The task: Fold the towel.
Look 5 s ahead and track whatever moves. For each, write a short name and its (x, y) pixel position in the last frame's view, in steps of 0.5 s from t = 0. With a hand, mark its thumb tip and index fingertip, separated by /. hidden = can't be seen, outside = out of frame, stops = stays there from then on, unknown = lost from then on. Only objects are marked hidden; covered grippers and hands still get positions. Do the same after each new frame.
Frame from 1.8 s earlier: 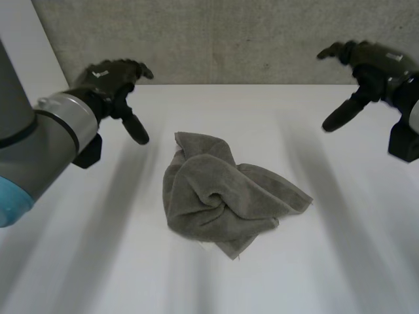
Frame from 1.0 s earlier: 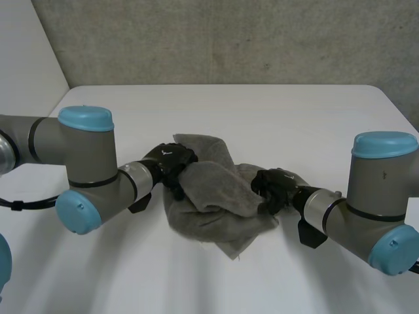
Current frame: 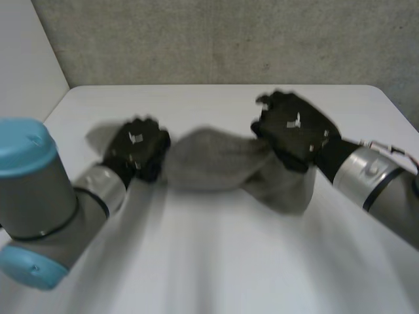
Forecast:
gray towel: (215, 165) (213, 186) (215, 192) (216, 191) (216, 191) (216, 191) (215, 192) (216, 175) (196, 132) (189, 136) (200, 177)
left robot hand: (153, 179)/(167, 145) (147, 172)/(164, 129) (172, 198)/(198, 164) (155, 192)/(179, 162) (138, 187)/(160, 160) (134, 193)/(157, 168) (140, 206)/(166, 184) (137, 166)/(154, 142) (102, 124)/(110, 100) (94, 148)/(108, 123) (114, 202)/(142, 173)
right robot hand: (288, 166)/(255, 130) (306, 187)/(276, 156) (304, 201)/(274, 171) (308, 199)/(279, 168) (311, 196)/(284, 165) (312, 196)/(285, 166) (312, 198)/(285, 168) (313, 165)/(288, 138) (309, 126)/(281, 94) (302, 144)/(274, 113) (295, 193)/(273, 171)

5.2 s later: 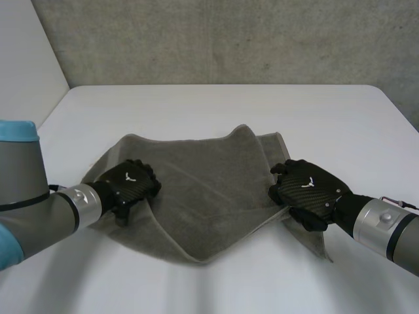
gray towel: (204, 193) (204, 194) (204, 195) (203, 187) (201, 176) (199, 166) (194, 67) (208, 147) (219, 167) (211, 162) (209, 167)
left robot hand: (122, 223)/(156, 193) (115, 225)/(146, 196) (108, 227)/(136, 200) (97, 203)/(120, 179) (84, 174)/(101, 152) (72, 145)/(83, 124) (44, 31)/(50, 24) (90, 153)/(99, 131) (79, 151)/(92, 126) (97, 144)/(105, 123) (103, 153)/(109, 116)
right robot hand: (293, 213)/(272, 194) (300, 223)/(276, 201) (308, 233)/(279, 209) (310, 209)/(285, 186) (311, 176)/(290, 156) (313, 143)/(295, 125) (338, 35)/(325, 24) (318, 164)/(303, 145) (350, 148)/(332, 132) (321, 139)/(304, 116) (311, 150)/(291, 116)

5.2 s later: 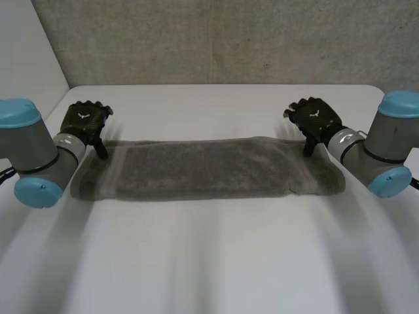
gray towel: (208, 169) (208, 169) (211, 170) (236, 172) (253, 177) (238, 180) (236, 179) (234, 183) (233, 189) (230, 194) (223, 196)
left robot hand: (105, 157)/(111, 113) (98, 162)/(103, 111) (97, 180)/(104, 127) (94, 181)/(101, 128) (98, 178)/(105, 123) (165, 184)/(179, 127) (189, 186)/(196, 138) (169, 182)/(169, 135) (154, 179)/(154, 125) (153, 184)/(155, 128) (173, 202)/(180, 148)
right robot hand: (307, 154)/(285, 115) (323, 168)/(300, 125) (337, 195)/(317, 162) (349, 155)/(333, 129) (274, 156)/(254, 128) (262, 215)/(234, 173) (302, 221)/(276, 179) (293, 207)/(270, 174) (286, 188)/(260, 157) (275, 184)/(249, 150) (260, 202)/(239, 160)

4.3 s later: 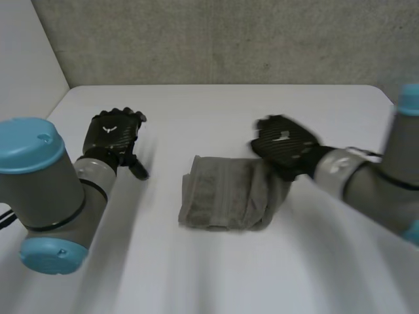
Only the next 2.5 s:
gray towel: (232, 193) (225, 195) (218, 197) (214, 199) stops
left robot hand: (145, 177)/(145, 120) (165, 195)/(170, 140) (185, 212)/(195, 160) (191, 206)/(204, 151) (177, 162)/(189, 99) (150, 136)/(153, 71)
right robot hand: (282, 176)/(253, 147) (266, 195)/(243, 156) (251, 214)/(233, 165) (251, 205)/(236, 147) (274, 155)/(260, 88) (299, 131)/(289, 60)

